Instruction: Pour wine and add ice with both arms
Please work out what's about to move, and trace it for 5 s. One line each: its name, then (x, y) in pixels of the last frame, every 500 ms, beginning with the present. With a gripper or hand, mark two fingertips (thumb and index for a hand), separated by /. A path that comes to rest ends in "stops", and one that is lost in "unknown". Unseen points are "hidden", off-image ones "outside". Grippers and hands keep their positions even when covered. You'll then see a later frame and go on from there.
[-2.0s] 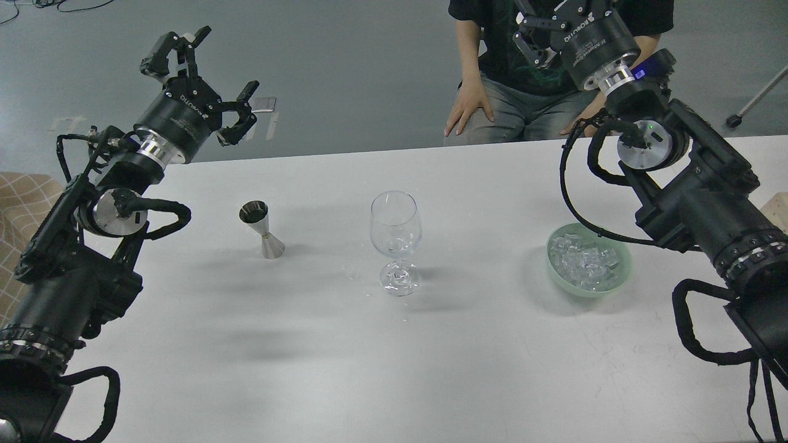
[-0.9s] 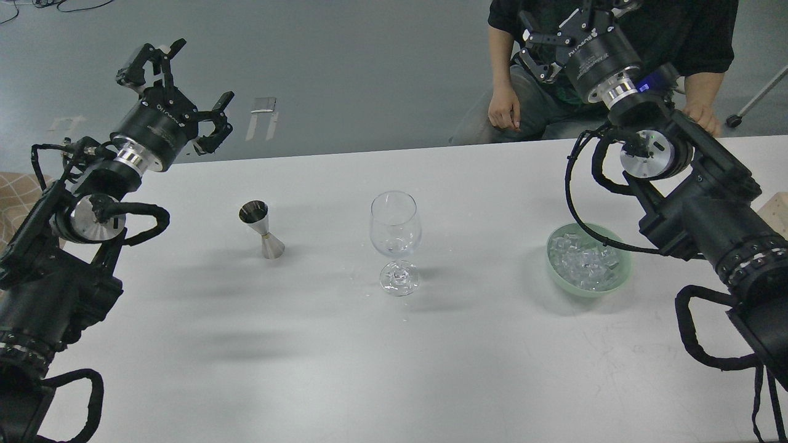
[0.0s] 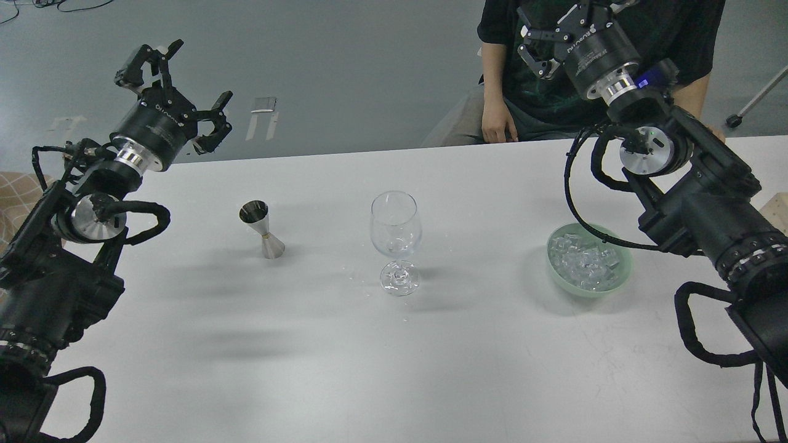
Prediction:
steel jigger: (262, 229) (262, 229) (262, 229) (262, 229) (262, 229) (262, 229) (262, 229) (260, 228) (252, 227) (247, 222) (242, 212)
left robot hand: (230, 92)/(181, 42) (232, 87)/(182, 34) (229, 89)/(170, 36) (221, 172)/(158, 134) (251, 225)/(191, 197) (279, 249)/(223, 230) (280, 243)/(228, 227) (274, 230)/(223, 216) (267, 222)/(227, 219) (260, 214)/(235, 216) (255, 203)/(234, 208)
right robot hand: (520, 9)/(576, 0) (520, 7)/(576, 0) (516, 17)/(573, 0) (514, 21)/(571, 0) (513, 28)/(567, 0) (513, 32)/(567, 0) (514, 35)/(566, 0) (515, 36)/(566, 0) (509, 42)/(564, 2) stops
robot's left gripper: (178, 42)/(225, 88) (181, 36)/(227, 85) (169, 40)/(224, 87) (155, 139)/(213, 174) (199, 203)/(253, 226) (226, 237)/(276, 254) (228, 227)/(276, 241) (224, 216)/(271, 228) (233, 212)/(264, 220) (243, 206)/(256, 209) (247, 203)/(251, 204)
robot's right gripper: outside/(523, 10) outside/(523, 9) outside/(518, 19) outside/(517, 22) outside/(517, 29) outside/(517, 33) outside/(518, 36) outside/(518, 37) outside/(515, 41) stops

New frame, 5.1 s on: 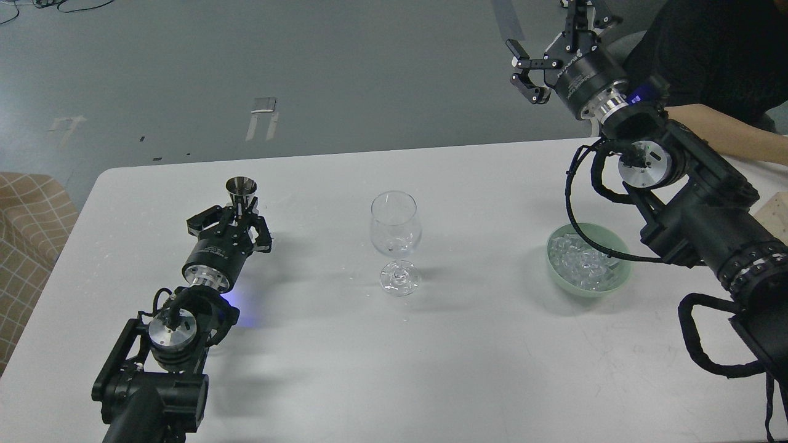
steel jigger: (241, 209) (243, 182) (263, 166) (285, 176) (311, 185) (322, 185) (327, 184) (332, 183) (330, 179) (328, 174) (329, 167)
left robot hand: (254, 201)/(233, 206) (257, 174)/(234, 180) (279, 159)/(255, 166) (302, 173)/(275, 175) (322, 189)/(299, 182) (332, 192)/(309, 178) (335, 193)/(315, 177) (339, 194)/(322, 176) (335, 191)/(321, 169) (331, 187)/(321, 163) (332, 179)/(327, 153)
robot's left gripper: (248, 199)/(248, 199) (251, 169)/(251, 169) (273, 154)/(273, 154) (297, 167)/(297, 167) (322, 176)/(322, 176) (331, 172)/(331, 172) (348, 174)/(348, 174) (340, 171)/(340, 171) (338, 164)/(338, 164) (335, 159)/(335, 159) (332, 140)/(332, 140)

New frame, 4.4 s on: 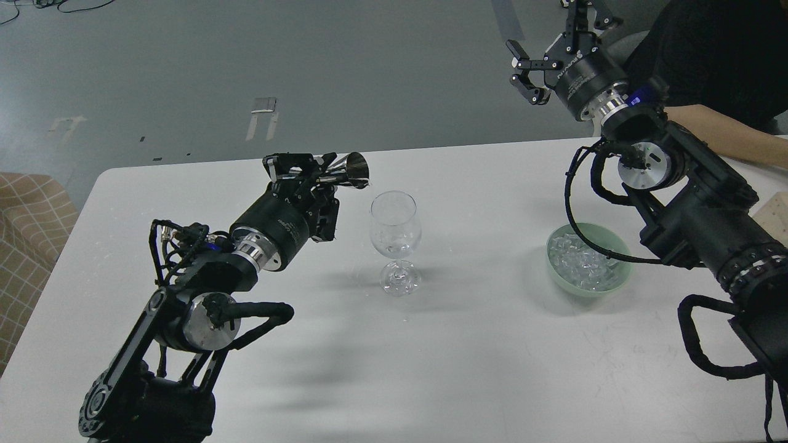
steel jigger: (327, 175) (329, 168) (330, 160) (330, 151) (301, 127) (236, 149) (200, 217) (206, 233) (212, 245) (215, 250) (218, 251)
left robot hand: (331, 188)/(320, 164) (332, 180)/(326, 154) (332, 171)/(332, 145) (330, 161)/(334, 135) (303, 139)/(292, 114) (247, 155)/(223, 147) (216, 212)/(189, 221) (223, 221)/(192, 224) (227, 226)/(194, 220) (234, 229)/(192, 218) (243, 234)/(187, 215)
robot's left gripper: (335, 160)/(335, 160) (331, 141)/(331, 141) (341, 138)/(341, 138) (341, 131)/(341, 131) (315, 110)/(315, 110) (197, 146)/(198, 146) (203, 206)/(215, 209) (197, 217)/(223, 223) (195, 219)/(226, 227) (187, 219)/(239, 234) (193, 217)/(244, 233)

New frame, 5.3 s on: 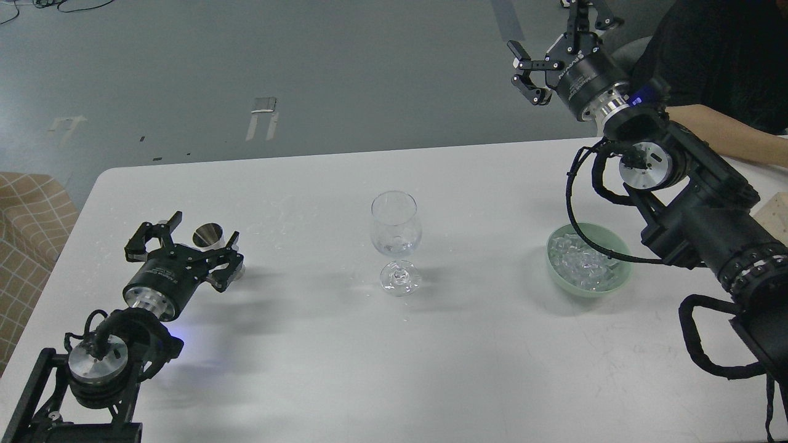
left robot hand: (236, 234)/(180, 213) (230, 184)/(175, 149) (223, 135)/(170, 84) (223, 101)/(172, 41) (230, 105)/(180, 46) (237, 110)/(188, 51) stops
right robot hand: (510, 42)/(564, 2) (546, 59)/(585, 32) (583, 77)/(606, 62) (608, 115)/(617, 111) (597, 176)/(621, 167) (586, 236)/(625, 223) (582, 252)/(610, 244) (579, 252)/(604, 243) (577, 253)/(600, 244) (575, 255)/(596, 247) (571, 257)/(590, 249)
robot's left gripper: (180, 213)/(232, 232) (159, 157)/(217, 186) (135, 51)/(191, 103) (172, 42)/(219, 97) (184, 52)/(229, 106) stops
robot's right gripper: outside/(513, 43) outside/(520, 40) (587, 11)/(579, 68) (614, 125)/(649, 130) (595, 227)/(635, 215) (585, 246)/(619, 235) (582, 258)/(606, 250) (580, 254)/(601, 247) (576, 258)/(595, 251) (574, 260)/(593, 253) (574, 260)/(582, 258)

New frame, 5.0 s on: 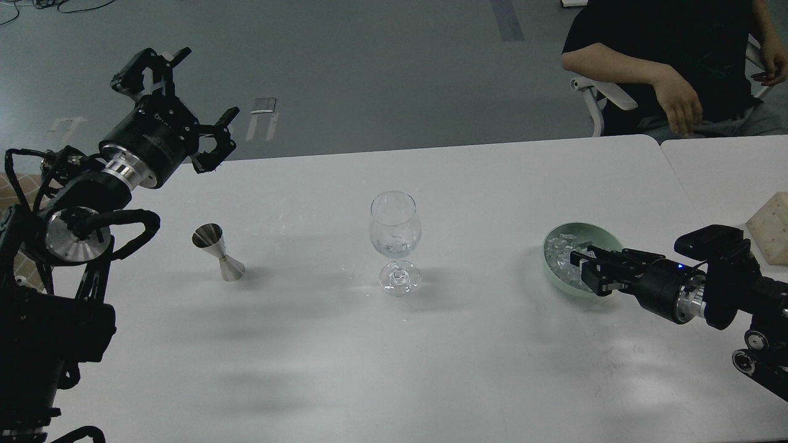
clear ice cube: (584, 251) (579, 245) (549, 151) (435, 158) (386, 180) (379, 191) (390, 227) (396, 242) stops
left robot hand: (238, 110)/(188, 49) (238, 110)/(188, 49) (235, 107)/(187, 48) (236, 108)/(188, 48) (236, 107)/(188, 48) (238, 107)/(190, 48) (239, 107)/(191, 48) (239, 106)/(190, 47) (235, 112)/(188, 54) (232, 87)/(186, 33) (245, 92)/(205, 37)
right robot hand: (571, 257)/(590, 249) (569, 250)/(585, 241) (538, 156)/(553, 143) (424, 166)/(436, 149) (374, 188)/(386, 170) (366, 198)/(378, 181) (363, 200)/(379, 181) (377, 105)/(414, 86) (439, 17)/(475, 13) outside outside
robot's left gripper: (187, 51)/(232, 105) (187, 51)/(232, 105) (186, 50)/(231, 104) (187, 50)/(232, 104) (187, 51)/(232, 105) (186, 50)/(232, 104) (189, 50)/(234, 104) (188, 49)/(234, 103) (186, 56)/(231, 108) (184, 35)/(227, 85) (205, 40)/(242, 90)
robot's right gripper: (574, 260)/(582, 258) (572, 249)/(576, 248) (541, 158)/(545, 156) (421, 151)/(425, 148) (379, 189)/(384, 182) (367, 205)/(375, 195) (364, 209)/(380, 190) (366, 146)/(406, 114) outside outside outside

